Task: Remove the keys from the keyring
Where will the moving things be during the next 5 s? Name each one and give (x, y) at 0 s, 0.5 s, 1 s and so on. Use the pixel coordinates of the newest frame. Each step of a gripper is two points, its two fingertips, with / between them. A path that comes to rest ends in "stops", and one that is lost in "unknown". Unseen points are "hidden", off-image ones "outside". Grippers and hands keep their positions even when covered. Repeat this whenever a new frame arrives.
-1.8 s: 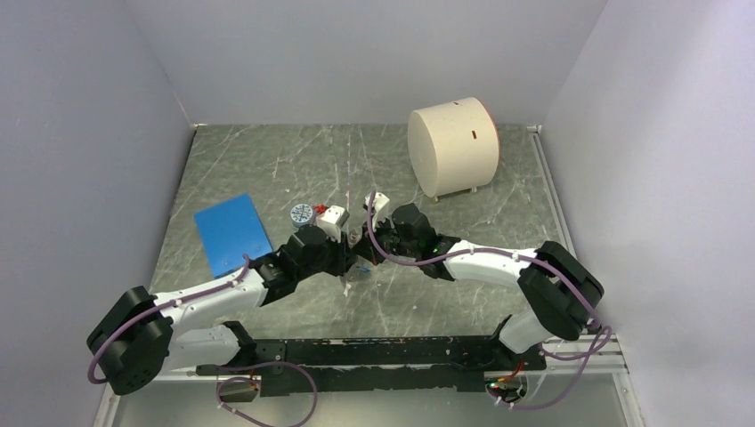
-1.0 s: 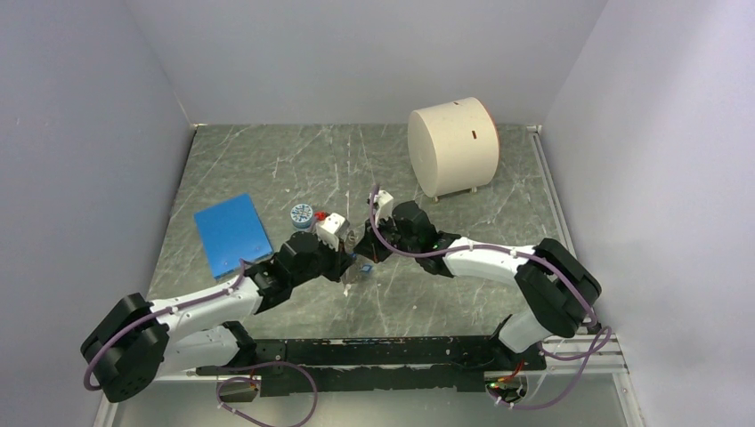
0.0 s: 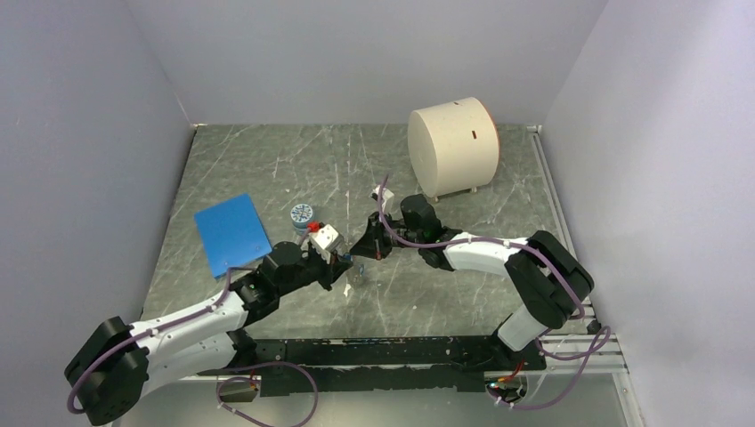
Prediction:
large metal keyring: (352, 259) (352, 263) (355, 265) (361, 265) (366, 264) (367, 265) (364, 265) (359, 266) (356, 270) stops
robot's left gripper: (352, 263)/(352, 263) (349, 261)/(349, 261) (348, 261)/(348, 261) (347, 264)/(347, 264) (347, 255)/(354, 260) (353, 254)/(361, 258) (344, 246)/(360, 259) (344, 244)/(355, 262) (350, 245)/(358, 261) (353, 249)/(359, 264) (353, 251)/(358, 264)

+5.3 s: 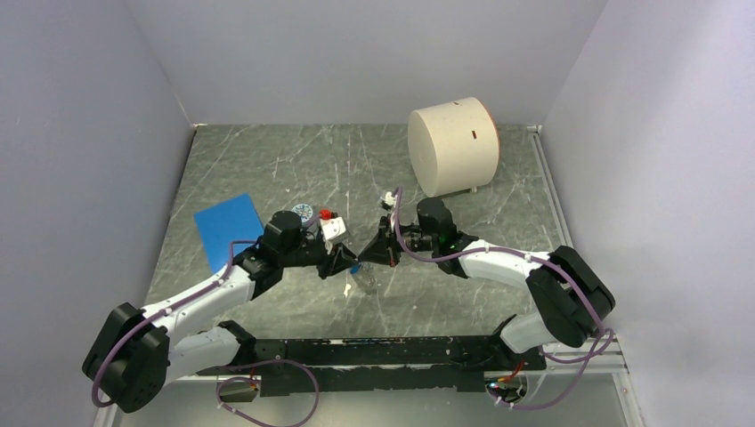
robot's right gripper: (358, 257)/(358, 257) (358, 259)/(358, 259) (358, 259)/(358, 259) (357, 258)/(358, 255) (360, 248)/(365, 239) (365, 271)/(377, 258) (382, 262)/(384, 260) (381, 265)/(384, 262) (377, 268)/(382, 261) (371, 271)/(373, 267) (368, 270)/(369, 266)

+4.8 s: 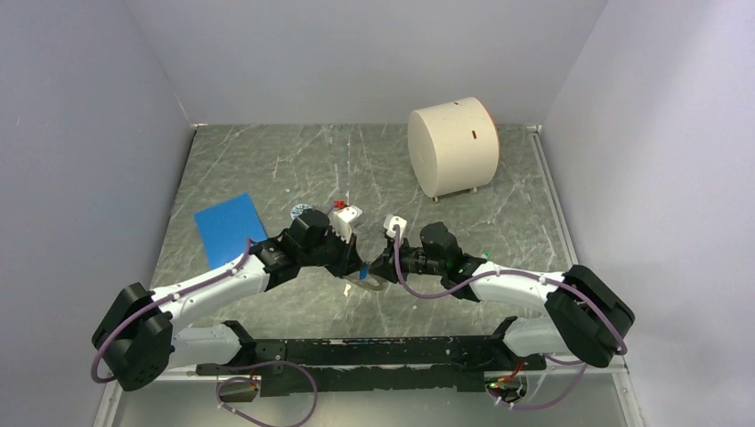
large metal keyring: (365, 278) (347, 277) (347, 284) (348, 285) (349, 285) (348, 284) (349, 284) (349, 283) (349, 282) (352, 281) (354, 274)

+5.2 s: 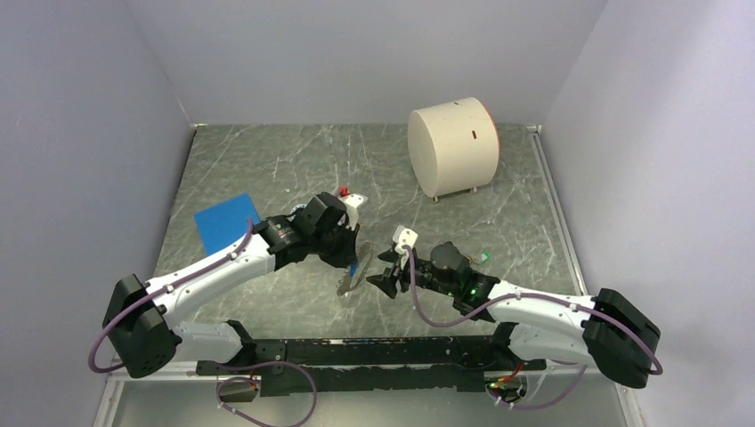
robot's left gripper: (355, 261)/(355, 261) (359, 253)/(359, 253) (357, 251)/(357, 251) (358, 248)/(358, 248) (359, 249)/(360, 249) (342, 251)/(356, 249) (333, 249)/(347, 252) (344, 247)/(358, 253) (343, 255)/(355, 261) (348, 253)/(356, 259) (351, 251)/(359, 258)
robot's right gripper: (366, 277)/(377, 257) (356, 274)/(371, 251) (353, 259)/(364, 246) (358, 255)/(361, 251) (361, 256)/(363, 253) (363, 258)/(363, 258) stops

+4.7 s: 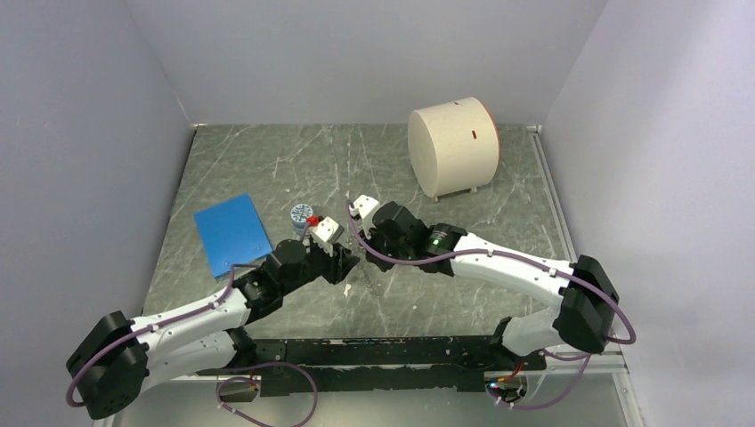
robot's left gripper: (351, 252)/(359, 258) (351, 252)/(359, 260) (355, 250)/(362, 257) (361, 252)/(361, 252) (364, 253)/(365, 255) (361, 252)/(366, 258) (361, 254)/(364, 258) (363, 255)/(363, 255) stops

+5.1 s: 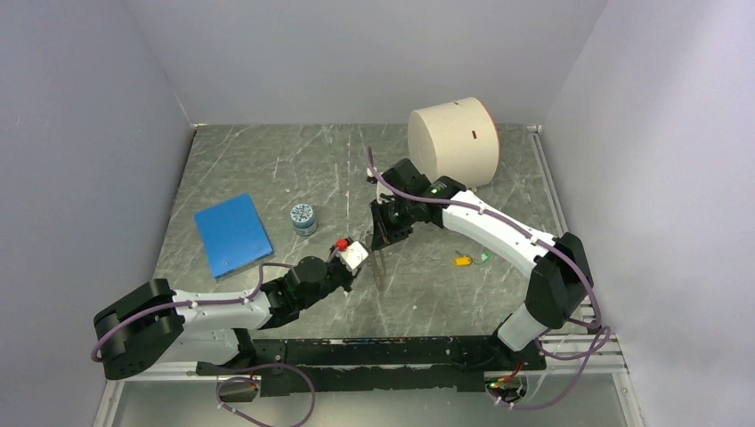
large metal keyring: (377, 265) (374, 268) (373, 268) (373, 267) (376, 267) (377, 268) (379, 269) (380, 268) (382, 273) (383, 278) (382, 283)
robot's left gripper: (368, 257)/(368, 257) (362, 264)/(362, 264) (357, 264)/(361, 268) (351, 264)/(359, 272) (352, 254)/(360, 264) (361, 252)/(366, 259) (366, 255)/(366, 255) (369, 255)/(369, 255) (369, 258)/(369, 258) (366, 261)/(366, 261) (365, 263)/(365, 263)
robot's right gripper: (375, 247)/(375, 247) (372, 256)/(372, 256) (369, 257)/(369, 257) (369, 258)/(369, 258) (369, 258)/(369, 258) (368, 259)/(368, 259) (372, 258)/(372, 258) (383, 252)/(383, 252) (383, 258)/(383, 258) (378, 266)/(378, 266) (378, 269)/(378, 269)

